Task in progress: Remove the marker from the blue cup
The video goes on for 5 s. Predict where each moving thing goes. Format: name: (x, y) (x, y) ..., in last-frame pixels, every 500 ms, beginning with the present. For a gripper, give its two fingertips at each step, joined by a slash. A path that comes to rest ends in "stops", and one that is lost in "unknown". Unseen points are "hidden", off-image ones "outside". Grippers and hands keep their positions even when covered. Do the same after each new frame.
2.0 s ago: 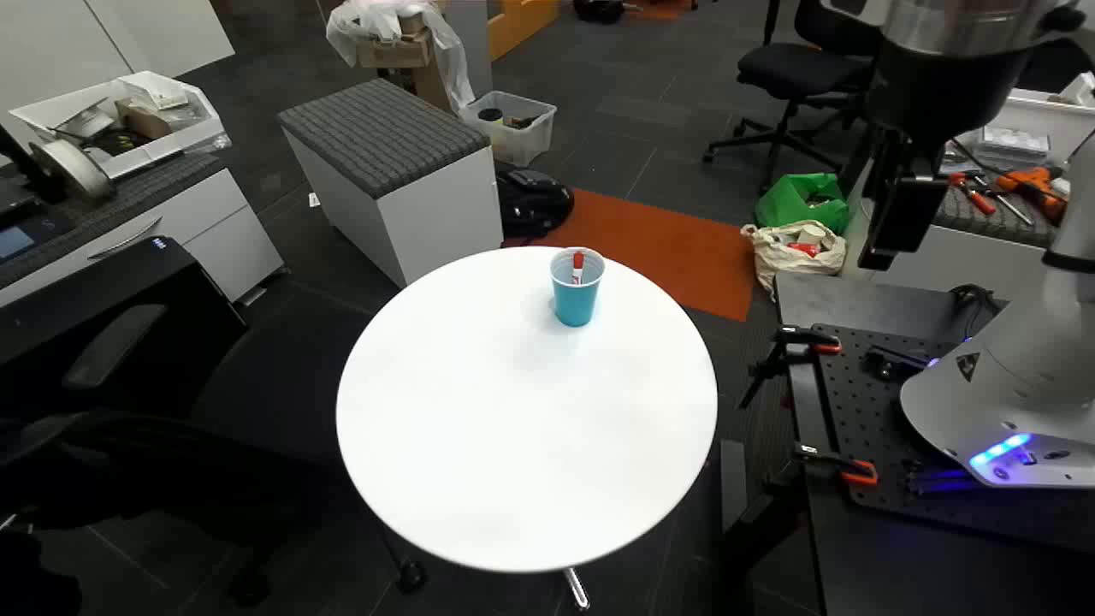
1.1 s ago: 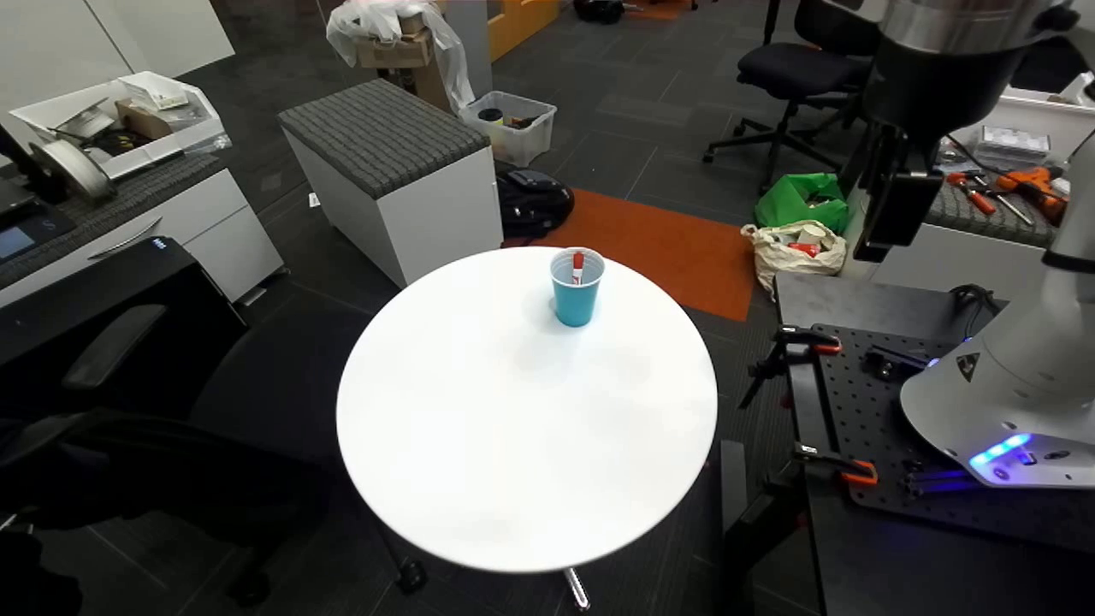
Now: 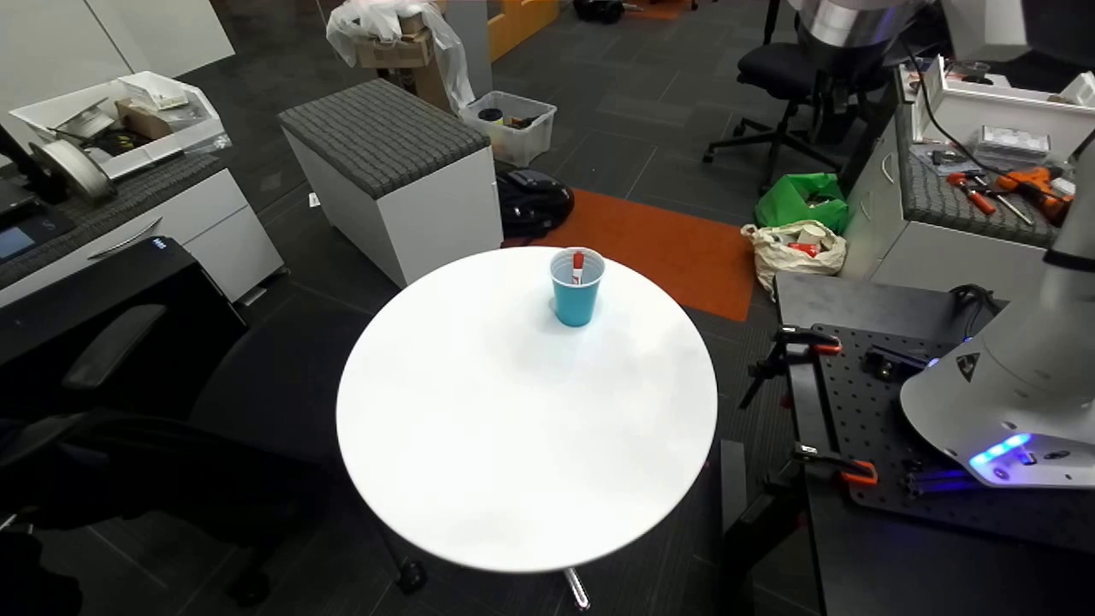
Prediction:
gripper: (817, 54)/(816, 131) (749, 65)/(759, 138) (700, 103)/(734, 161) (677, 133)/(729, 174) (672, 157)/(728, 191) (669, 155)/(725, 188) (642, 165)/(699, 190) (607, 183)/(664, 203) (604, 206)/(651, 220) (593, 217)/(635, 228) (586, 229)/(620, 238)

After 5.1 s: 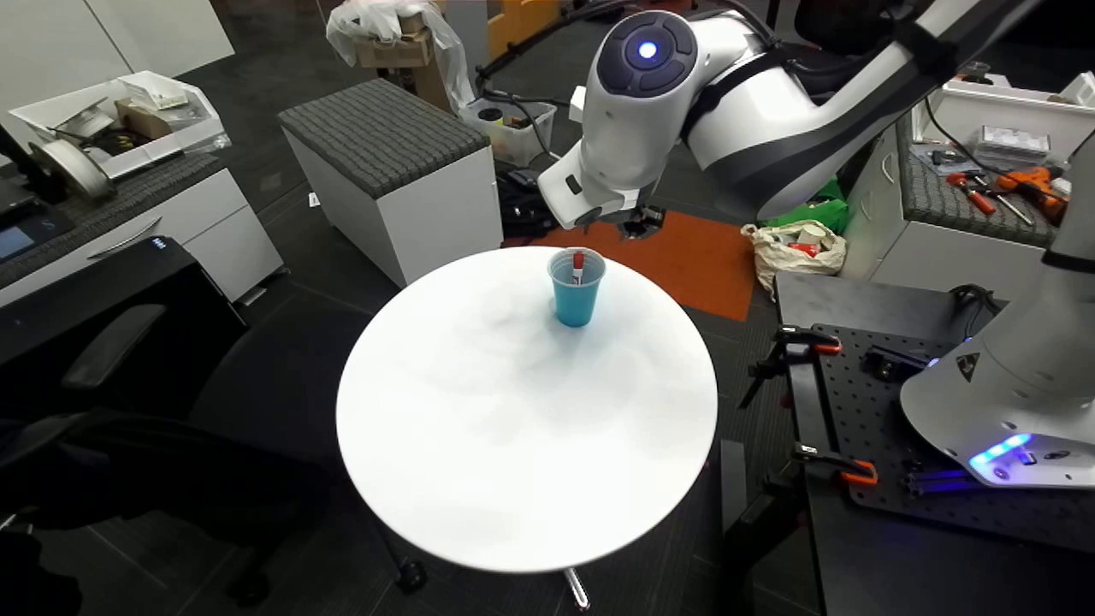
gripper: (586, 230)/(619, 238) (585, 236)/(618, 243) (582, 239)/(614, 245) (572, 228)/(602, 236) (569, 236)/(598, 244) (568, 249)/(597, 255) (566, 256)/(593, 262) (566, 260)/(590, 265) (565, 260)/(589, 266) (572, 261)/(585, 264) (571, 256)/(581, 258)

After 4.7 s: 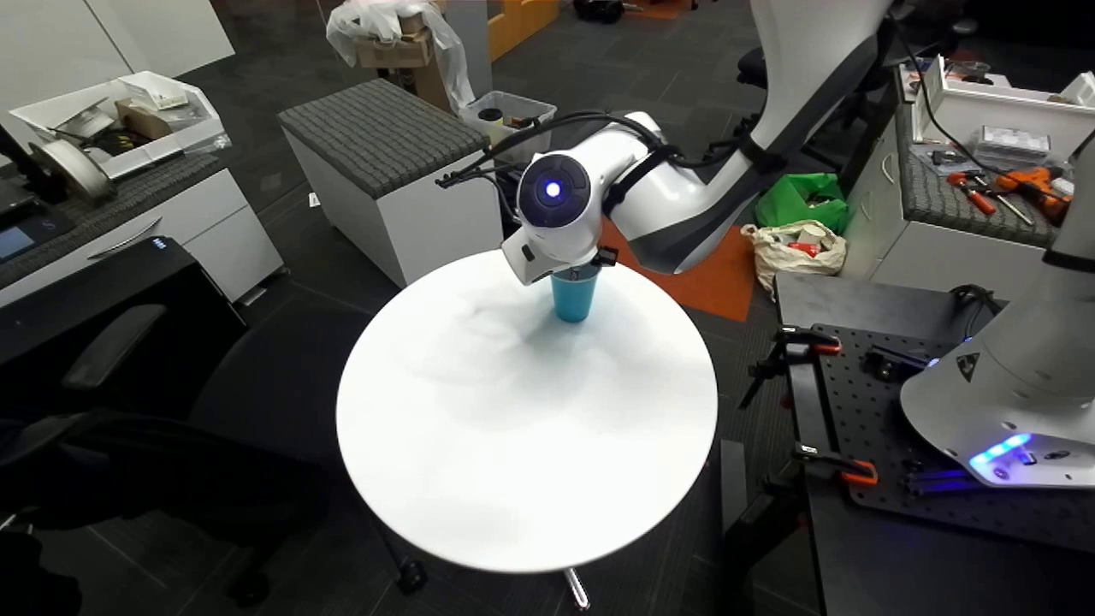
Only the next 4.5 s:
red and white marker: (571, 279) (570, 270) (579, 259) (598, 237) (600, 215) (578, 227) (556, 276) (551, 337) (564, 376) (573, 388)
gripper: (572, 259)/(582, 261) (569, 254)/(579, 256) (575, 242)/(585, 245) (601, 222)/(611, 225) (606, 187)/(617, 192) (583, 197)/(595, 203) (561, 246)/(573, 251) (545, 309)/(558, 312) (557, 348)/(570, 349) (554, 349)/(584, 350)

